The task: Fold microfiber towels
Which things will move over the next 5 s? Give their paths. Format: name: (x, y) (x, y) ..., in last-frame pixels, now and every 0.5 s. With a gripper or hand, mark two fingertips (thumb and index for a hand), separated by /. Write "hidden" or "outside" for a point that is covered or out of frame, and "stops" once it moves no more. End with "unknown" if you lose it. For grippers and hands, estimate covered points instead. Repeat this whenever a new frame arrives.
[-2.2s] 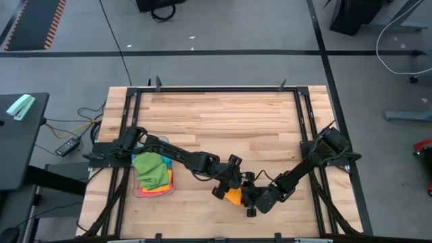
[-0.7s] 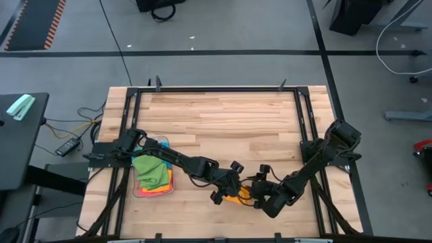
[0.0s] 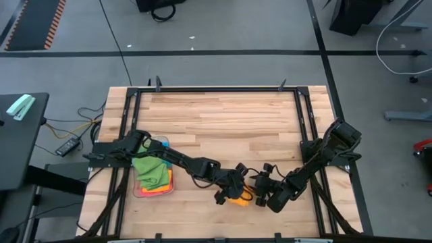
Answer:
robot's left gripper: (246, 186)/(241, 193) (252, 182)/(247, 190) (251, 176)/(247, 182) (249, 176)/(245, 183) (249, 176)/(245, 183) (248, 174)/(245, 180) (244, 170)/(240, 176) (238, 189)/(234, 194) (244, 190)/(241, 197) stops
robot's right gripper: (248, 186)/(250, 178) (248, 188)/(250, 179) (249, 189)/(250, 181) (254, 192)/(255, 183) (247, 200)/(248, 191) (244, 200)/(244, 191) (246, 198)/(247, 190) (245, 197)/(246, 188) (245, 196)/(246, 188) (244, 197)/(246, 189) (244, 200)/(244, 191)

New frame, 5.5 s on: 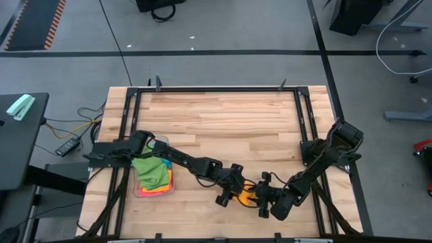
robot's right gripper: (248, 198)/(249, 190) (248, 198)/(249, 190) (245, 198)/(246, 189) (244, 198)/(245, 190) (242, 196)/(243, 187) (245, 200)/(246, 191) (240, 197)/(241, 188) (254, 205)/(254, 196) (241, 197)/(242, 188) (252, 206)/(252, 197) (246, 195)/(248, 186)

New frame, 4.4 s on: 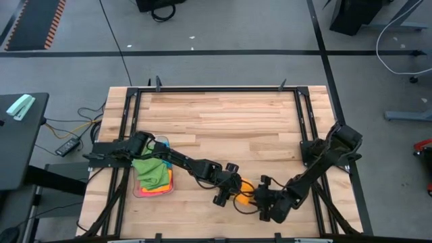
orange microfiber towel: (244, 192) (242, 192) (241, 192) (239, 192) (239, 191) (239, 190) (239, 189) (240, 189) (238, 187) stops
robot's left gripper: (236, 184)/(233, 194) (236, 184)/(232, 194) (234, 188)/(230, 197) (233, 188)/(230, 197) (233, 187)/(230, 196) (223, 189)/(220, 197) (219, 195)/(217, 201) (224, 189)/(222, 195) (230, 178)/(225, 188) (234, 178)/(229, 183) (232, 179)/(231, 181)
robot's right gripper: (250, 203)/(250, 195) (248, 199)/(249, 190) (241, 189)/(244, 179) (241, 192)/(245, 181) (243, 192)/(245, 186) (243, 190)/(244, 188) (247, 187)/(247, 186) (246, 189)/(246, 187) (243, 185)/(243, 183) stops

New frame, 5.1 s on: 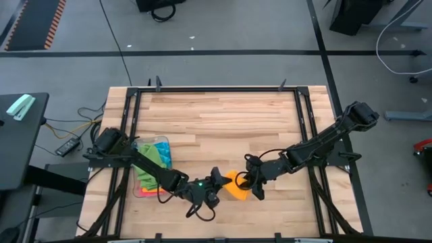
orange microfiber towel: (236, 185) (217, 174) (183, 158) (162, 171) (162, 178) (157, 172) (154, 171) (152, 172) stops
robot's left gripper: (232, 181)/(231, 182) (216, 174)/(215, 176) (177, 155)/(177, 157) (148, 171)/(149, 173) (155, 178)/(156, 179) (149, 171)/(149, 172) (144, 171)/(146, 172) (140, 170)/(146, 175) (135, 159)/(141, 167) (143, 162)/(146, 171) (153, 157)/(155, 164)
robot's right gripper: (240, 185)/(240, 182) (249, 173)/(250, 164) (250, 167)/(251, 158) (250, 167)/(252, 158) (253, 172)/(254, 162) stops

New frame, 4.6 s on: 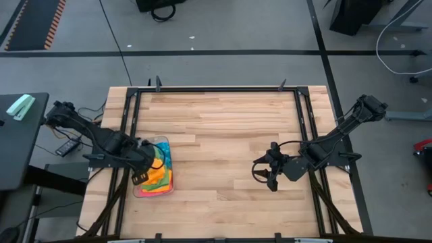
human hand: outside outside outside outside outside outside outside outside outside (0, 240)/(6, 234) (0, 233)/(7, 224)
robot's left gripper: (143, 164)/(145, 172) (158, 156)/(160, 163) (188, 150)/(188, 156) (199, 143)/(199, 144) (191, 135)/(191, 135) (171, 133)/(171, 133) (167, 137)/(167, 137) stops
robot's right gripper: (252, 171)/(254, 162) (254, 169)/(254, 161) (259, 158)/(259, 155) (269, 142)/(269, 140) (271, 133)/(271, 131) (275, 132)/(275, 130) (277, 124)/(277, 122) stops

